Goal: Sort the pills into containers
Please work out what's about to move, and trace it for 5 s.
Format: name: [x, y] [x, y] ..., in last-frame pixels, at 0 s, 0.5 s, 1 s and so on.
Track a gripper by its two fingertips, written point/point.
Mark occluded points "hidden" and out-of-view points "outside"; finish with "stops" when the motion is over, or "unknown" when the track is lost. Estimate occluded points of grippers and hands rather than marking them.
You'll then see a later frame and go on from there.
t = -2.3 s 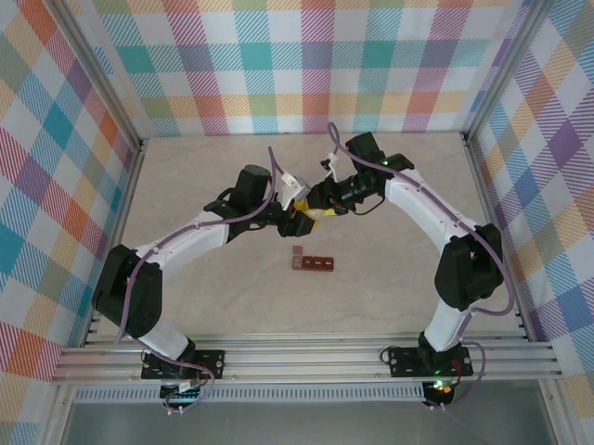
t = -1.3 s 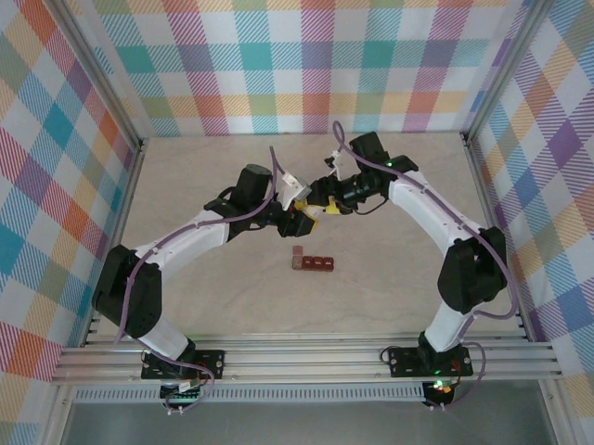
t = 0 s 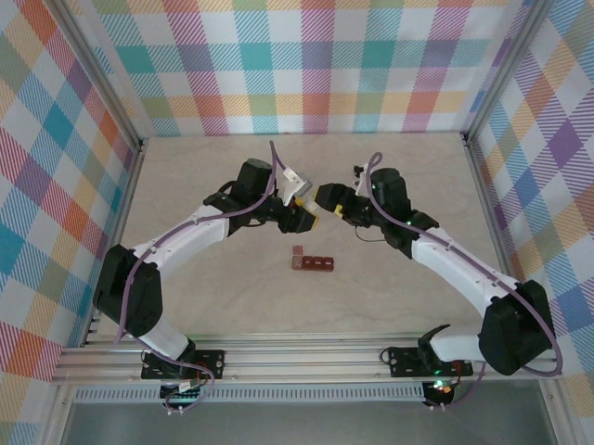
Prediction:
white pill bottle: [308, 210] [309, 210] [311, 209] [314, 206] [310, 197] [308, 201] [309, 202] [312, 203] [308, 197] stops
white bottle cap: [317, 200] [318, 201] [320, 199] [321, 197] [317, 190] [316, 193] [317, 193] [319, 194] [316, 188] stops
robot's right gripper: [315, 195]/[330, 204] [311, 192]/[323, 199] [314, 193]/[321, 194] [316, 189]/[327, 189] [326, 183]/[339, 192] [313, 187]/[326, 195] [312, 187]/[320, 191] [313, 190]/[322, 189] [326, 183]/[339, 190] [316, 181]/[330, 190] [309, 182]/[322, 190]

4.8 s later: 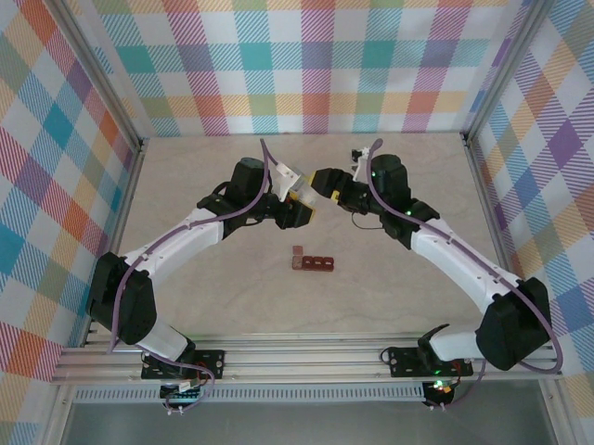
robot's right gripper: [310, 180]/[324, 189] [309, 183]/[321, 190] [306, 186]/[315, 190] [306, 192]/[317, 192] [317, 188]/[331, 196] [313, 186]/[326, 195] [305, 183]/[317, 191] [306, 185]/[315, 190] [313, 191]/[323, 194] [318, 194]/[328, 197] [326, 198]/[337, 203]

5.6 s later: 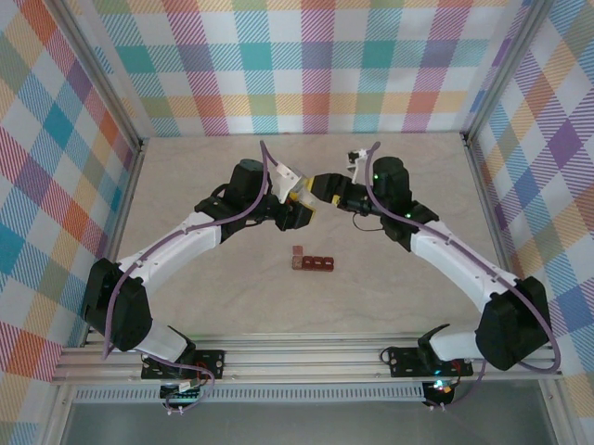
robot's right gripper: [309, 183]/[321, 189] [305, 184]/[315, 189] [306, 185]/[313, 187] [316, 188]/[320, 186] [325, 180]/[336, 183] [320, 184]/[333, 193] [314, 186]/[326, 194] [308, 186]/[318, 193] [311, 186]/[317, 189] [313, 188]/[319, 188] [327, 181]/[337, 189]

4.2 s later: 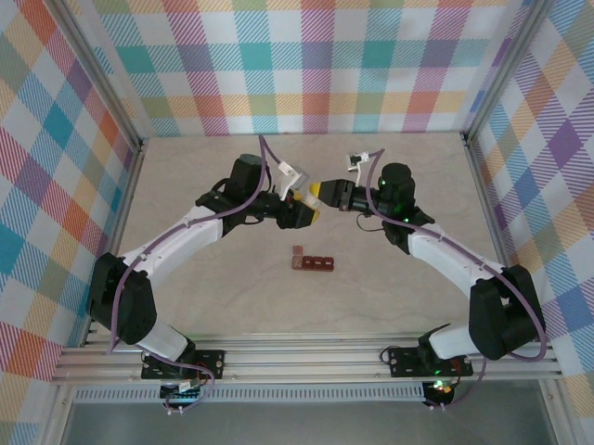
white pill bottle: [309, 204] [307, 198] [304, 193] [306, 199] [306, 200] [309, 202] [310, 198] [305, 197] [306, 202] [308, 205] [312, 208]
robot's left gripper: [311, 207]/[318, 214] [306, 203]/[314, 210] [302, 198]/[311, 207] [306, 202]/[315, 212] [306, 203]/[315, 213] [312, 207]/[317, 214] [310, 205]/[315, 212] [304, 205]/[312, 214] [306, 207]/[314, 216] [306, 207]/[314, 216] [312, 215]/[317, 223]
robot's right gripper: [313, 187]/[317, 188] [320, 183]/[328, 186] [320, 179]/[332, 188] [310, 180]/[322, 189] [309, 185]/[316, 189] [315, 186]/[318, 185] [319, 185]/[327, 184] [320, 178]/[332, 186] [310, 185]/[322, 194] [311, 186]/[316, 190] [336, 169]/[340, 170]

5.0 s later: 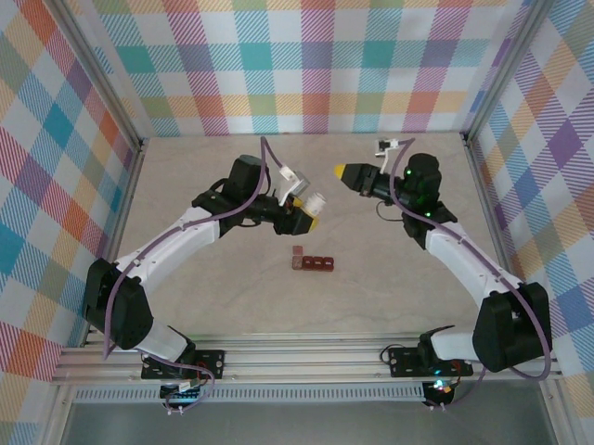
white pill bottle: [312, 208] [304, 208] [295, 213] [290, 216] [285, 224] [279, 237] [279, 248] [283, 257] [286, 264] stops
robot's left gripper: [312, 214]/[317, 223] [303, 214]/[310, 223] [293, 219]/[301, 227] [288, 222]/[297, 230] [286, 226]/[295, 233] [277, 244]/[287, 251] [275, 257]/[285, 263] [278, 268]/[288, 274] [279, 275]/[289, 281] stops
robot's right gripper: [335, 169]/[339, 170] [348, 199]/[355, 202] [356, 236]/[366, 239] [354, 239]/[372, 245] [347, 230]/[367, 235] [326, 229]/[345, 231] [321, 243]/[339, 242] [320, 255]/[339, 251] stops

